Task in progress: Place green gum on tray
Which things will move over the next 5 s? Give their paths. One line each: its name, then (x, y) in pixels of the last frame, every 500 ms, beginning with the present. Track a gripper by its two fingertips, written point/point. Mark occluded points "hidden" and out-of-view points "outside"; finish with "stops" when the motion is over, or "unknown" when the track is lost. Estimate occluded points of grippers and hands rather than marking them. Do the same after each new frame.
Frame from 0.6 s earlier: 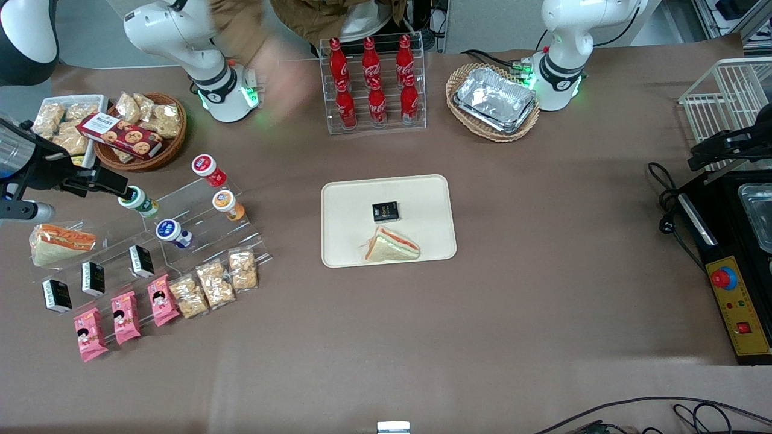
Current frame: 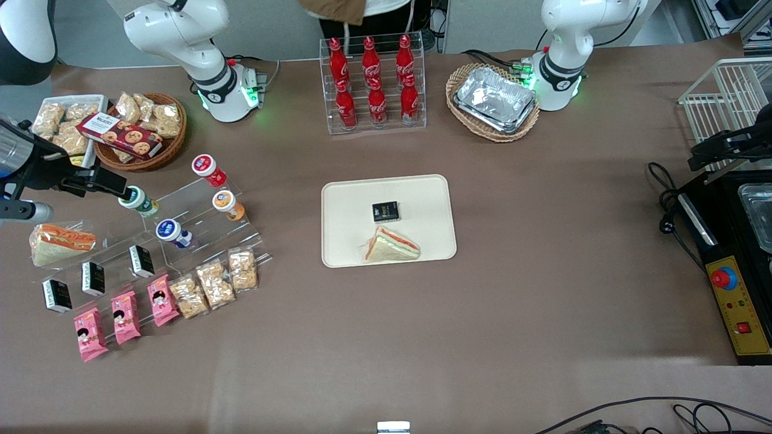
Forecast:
green gum bottle: (139, 201) (139, 201) (139, 201) (139, 201) (139, 201) (138, 201) (131, 201) (123, 200) (104, 194) (119, 185) (206, 178)
gripper: (88, 193)/(129, 195) (83, 183)/(126, 179) (83, 179)/(122, 169) (100, 189)/(136, 177) (117, 198)/(151, 187) (114, 203)/(147, 192) (122, 205)/(147, 197) (122, 205)/(142, 198) (83, 193)/(107, 184) (100, 185)/(125, 177) (213, 178)/(237, 171)

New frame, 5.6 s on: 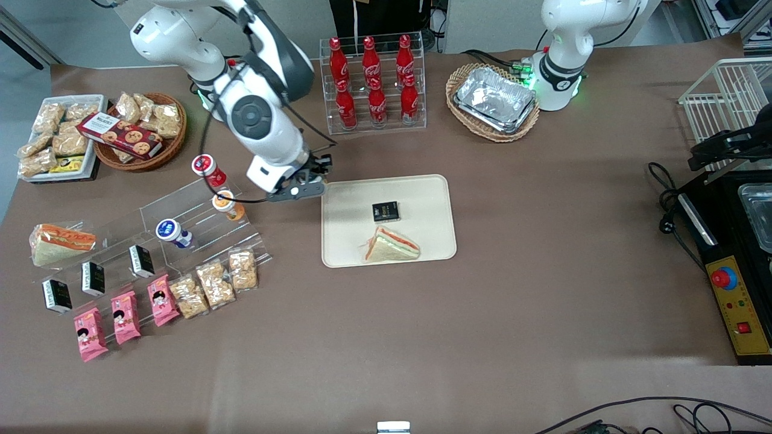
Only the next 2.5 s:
gripper: (304, 178)/(324, 174) (317, 192)/(336, 189) (329, 196)/(348, 194) (324, 197)/(352, 194) (305, 206)/(336, 203) (229, 211)/(264, 204)

